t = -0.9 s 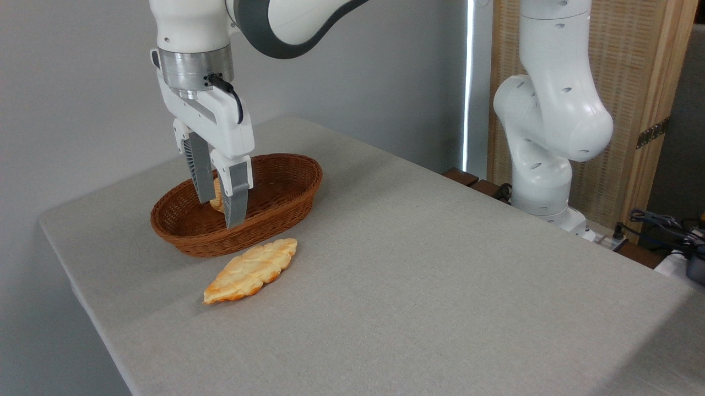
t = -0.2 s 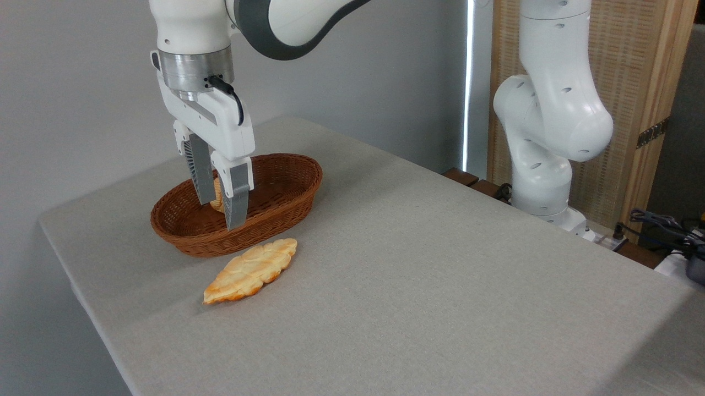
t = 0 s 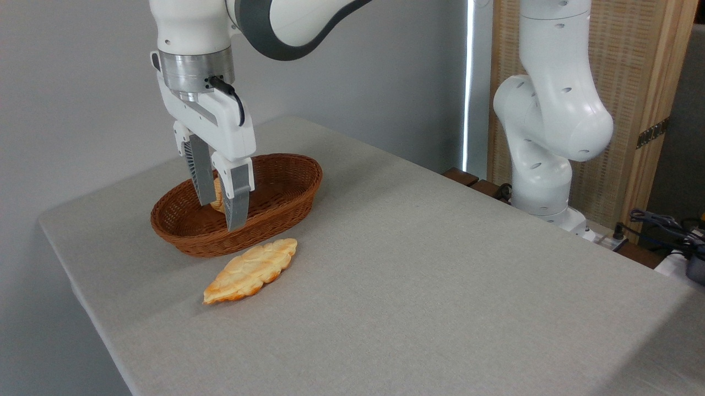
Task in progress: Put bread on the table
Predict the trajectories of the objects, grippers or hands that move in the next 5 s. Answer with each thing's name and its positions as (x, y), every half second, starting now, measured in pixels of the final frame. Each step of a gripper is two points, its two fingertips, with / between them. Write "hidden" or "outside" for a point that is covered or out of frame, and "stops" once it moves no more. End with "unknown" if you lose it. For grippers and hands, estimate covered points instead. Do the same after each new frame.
round orange bread roll: (227, 192) (227, 192) (227, 192) (227, 192) (227, 192) (227, 192) (227, 192) (227, 192) (226, 192) (225, 187) (227, 177)
robot gripper: (207, 204)/(235, 230) (207, 204)/(235, 230) (207, 204)/(235, 230) (207, 204)/(235, 230) (203, 195)/(230, 222) (196, 177)/(229, 199) (199, 182)/(237, 194) (204, 186)/(241, 194) (209, 189)/(241, 196) (212, 182)/(238, 191) (215, 171)/(235, 180)

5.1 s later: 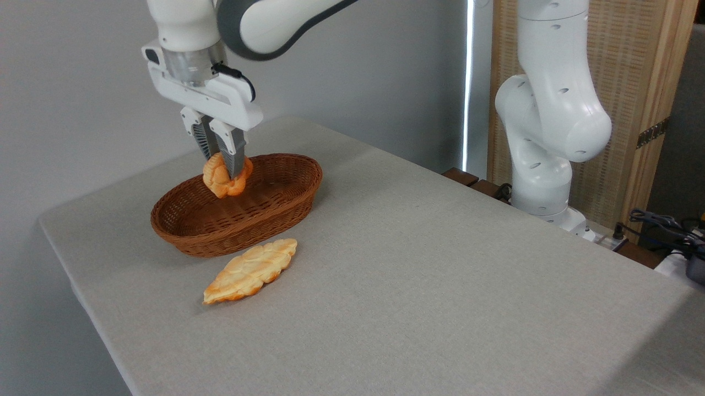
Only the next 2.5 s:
round orange bread roll: (227, 175) (282, 225) (308, 259) (309, 269) stops
robot gripper: (216, 168)/(235, 178) (271, 216)/(288, 229) (297, 251)/(317, 265) (287, 252)/(311, 271) (243, 233)/(271, 257) (208, 218)/(239, 245)

